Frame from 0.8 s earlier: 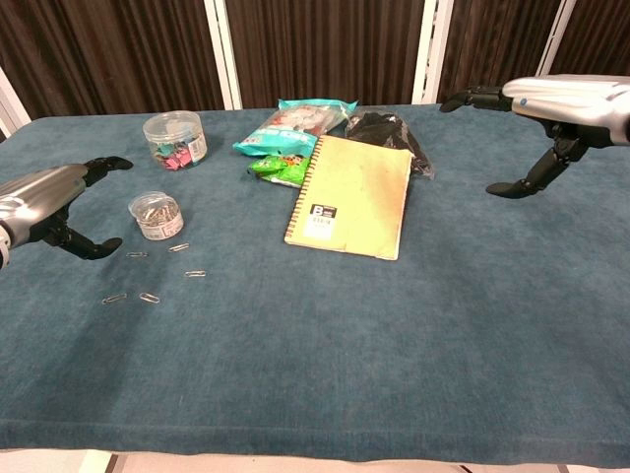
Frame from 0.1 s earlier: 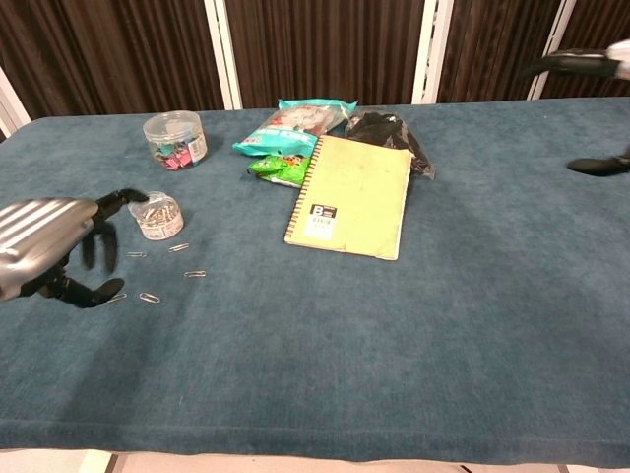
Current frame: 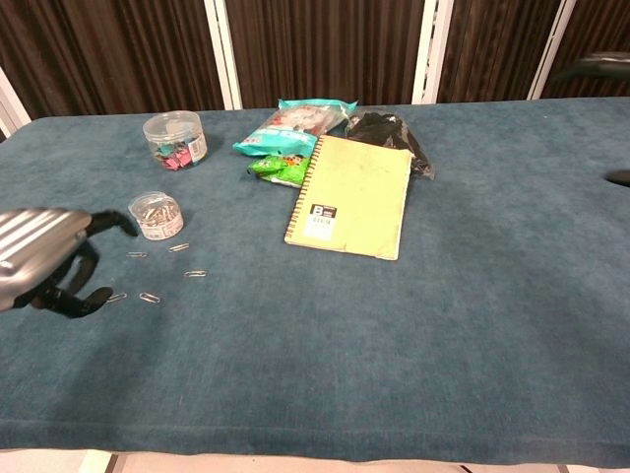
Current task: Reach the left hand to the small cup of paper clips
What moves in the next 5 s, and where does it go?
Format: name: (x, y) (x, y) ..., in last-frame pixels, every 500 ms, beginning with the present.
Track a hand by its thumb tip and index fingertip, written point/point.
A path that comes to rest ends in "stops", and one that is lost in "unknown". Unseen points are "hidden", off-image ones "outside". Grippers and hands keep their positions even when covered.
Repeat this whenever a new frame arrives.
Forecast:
silver paper clip: (114, 298) (114, 298) (114, 298) (114, 298) (114, 295) (113, 287) (115, 216) (144, 195) (153, 203) (155, 210) (155, 210)
left robot hand: (110, 291)/(136, 235) (110, 299)/(120, 269) (111, 303)/(113, 288) (112, 302)/(114, 294) (112, 299)/(114, 294) (111, 290)/(113, 285) (113, 219)/(115, 214) (142, 198)/(144, 193) (151, 204)/(152, 197) (154, 208)/(154, 196) (156, 205)/(157, 189)

